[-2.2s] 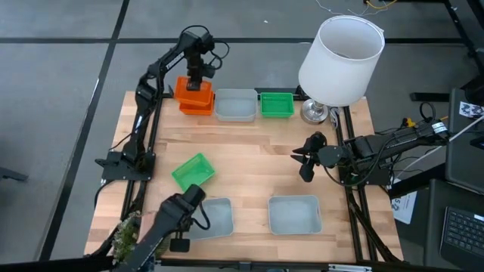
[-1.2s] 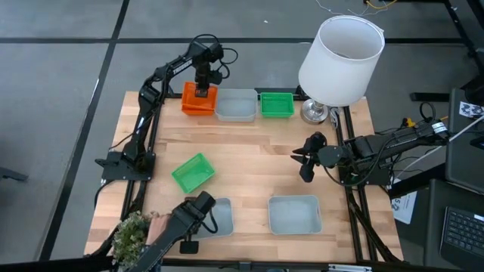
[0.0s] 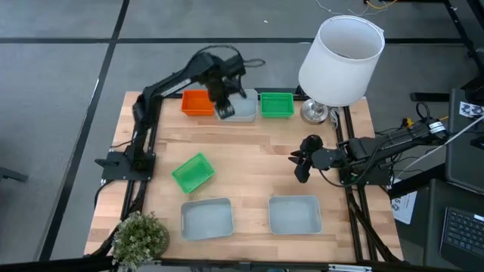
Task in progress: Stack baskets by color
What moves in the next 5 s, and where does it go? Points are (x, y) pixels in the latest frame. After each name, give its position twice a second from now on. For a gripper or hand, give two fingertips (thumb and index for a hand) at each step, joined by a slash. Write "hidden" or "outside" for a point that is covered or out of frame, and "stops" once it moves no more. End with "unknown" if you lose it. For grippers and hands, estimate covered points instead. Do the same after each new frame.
green basket: (193, 173) (193, 173) (205, 167) (237, 156) (238, 156) (241, 153) (247, 149) (253, 145) (278, 115) (278, 102) (278, 99)
robot's left gripper: (223, 106)/(224, 109) (189, 151)/(191, 154) (221, 162)/(223, 165) (237, 158)/(238, 162) (225, 161)/(226, 164) (194, 133)/(196, 136) stops
robot's right gripper: (289, 159)/(291, 155) (289, 159)/(291, 155) (289, 159)/(291, 155) (288, 157)/(290, 153) (260, 162)/(260, 157) (240, 169)/(240, 164) (241, 172)/(240, 168) (250, 157)/(250, 157) (272, 127)/(272, 127) (274, 115)/(274, 115) (274, 109)/(274, 109)

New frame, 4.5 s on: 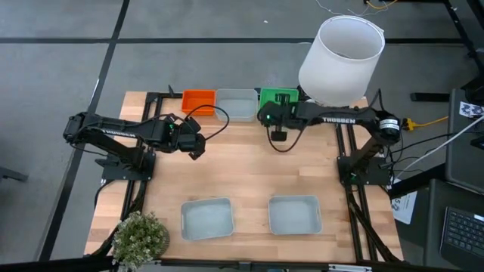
gray basket: (295, 215) (295, 215) (295, 215) (295, 215) (295, 215) (295, 215) (295, 215) (295, 213) (293, 200) (287, 174) (276, 161)
robot's left gripper: (192, 131)/(194, 133) (192, 131)/(194, 133) (192, 131)/(194, 133) (192, 131)/(194, 133) (192, 131)/(194, 133) (192, 131)/(194, 133) (194, 129)/(196, 132) (194, 128)/(197, 131) (194, 127)/(197, 130) (195, 126)/(197, 128) (206, 134)/(209, 137)
robot's right gripper: (274, 115)/(274, 115) (274, 109)/(274, 109) (275, 113)/(275, 112) (275, 112)/(276, 109) (268, 121)/(269, 118) (268, 166)/(269, 163) (282, 185)/(283, 182) (289, 209)/(288, 206) (291, 195)/(292, 192) (272, 161)/(272, 160) (262, 134)/(263, 133)

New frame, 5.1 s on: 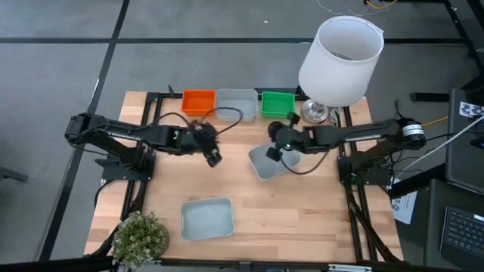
gray basket: (274, 159) (274, 158) (275, 158) (275, 158) (275, 158) (252, 116) (232, 85) (231, 97) (237, 99) stops
robot's left gripper: (218, 138)/(220, 141) (257, 139)/(258, 142) (269, 135)/(272, 142) (266, 138)/(269, 145) (263, 148)/(264, 150) (252, 108)/(252, 109) (227, 63)/(227, 63) (231, 85)/(231, 85) (239, 87)/(239, 87) (239, 85)/(239, 85) (235, 83)/(235, 83)
robot's right gripper: (269, 132)/(270, 130) (298, 145)/(299, 143) (304, 155)/(305, 153) stops

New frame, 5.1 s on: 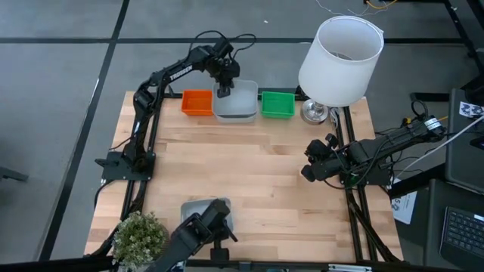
robot's left gripper: (234, 86)/(234, 86) (235, 89)/(235, 89) (235, 90)/(235, 92) (237, 91)/(237, 94) (234, 91)/(235, 95) (237, 85)/(238, 89) (234, 128)/(234, 133) (234, 117)/(234, 121) (226, 133)/(227, 138) (212, 170)/(212, 176) (208, 192)/(208, 198)

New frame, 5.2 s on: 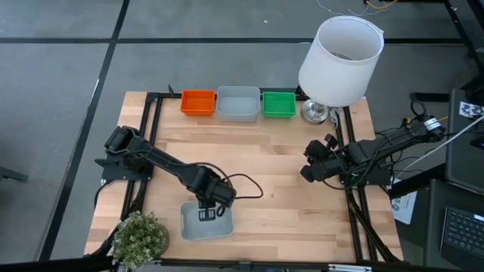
gray basket: (207, 218) (215, 194) (225, 155) (236, 107) (237, 91) (231, 96) (230, 99) (230, 101) stops
hand on the left: outside outside outside (218, 238)/(222, 225) (216, 241)/(220, 228) (212, 245)/(216, 232) (212, 248)/(214, 233) (215, 252)/(215, 235) (224, 249)/(223, 231) (225, 250)/(223, 233) outside
robot's left gripper: (210, 196)/(210, 202) (219, 196)/(218, 201) (252, 116)/(252, 116) (244, 73)/(244, 73) (243, 78)/(243, 78) (241, 80)/(241, 80) (238, 81)/(238, 81) (237, 80)/(237, 84) (242, 75)/(242, 79) (243, 74)/(243, 77) (229, 108)/(229, 111)

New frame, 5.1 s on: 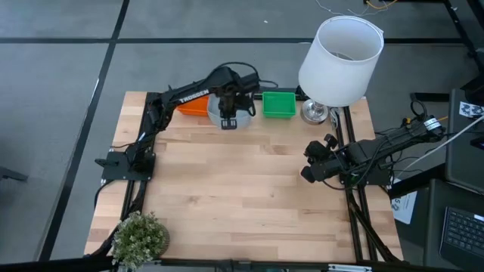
gray basket: (230, 107) (230, 107) (233, 107) (238, 107) stops
gray basket: (230, 105) (230, 105) (233, 105) (238, 104) stops
gray basket: (230, 109) (230, 109) (233, 109) (238, 109) stops
hand on the left: outside (229, 266)/(226, 256) (233, 254)/(237, 241) (237, 254)/(242, 240) outside outside (215, 270)/(213, 261) (216, 270)/(213, 265) outside outside outside
robot's left gripper: (229, 115)/(229, 116) (245, 106)/(245, 106) (255, 98)/(255, 98) (259, 93)/(259, 93) (249, 120)/(249, 120) (242, 124)/(242, 124) (238, 117)/(238, 117) (236, 119)/(236, 119) (232, 122)/(232, 122) (209, 134)/(209, 134) (204, 147)/(204, 147)
robot's right gripper: (305, 155)/(306, 153) (305, 156)/(306, 154) (305, 156)/(306, 154) (305, 156)/(306, 154) (305, 156)/(306, 154) (305, 156)/(306, 154) (305, 156)/(306, 154) (305, 156)/(306, 154) (305, 156)/(306, 154) (306, 159)/(307, 158) (303, 169)/(302, 167)

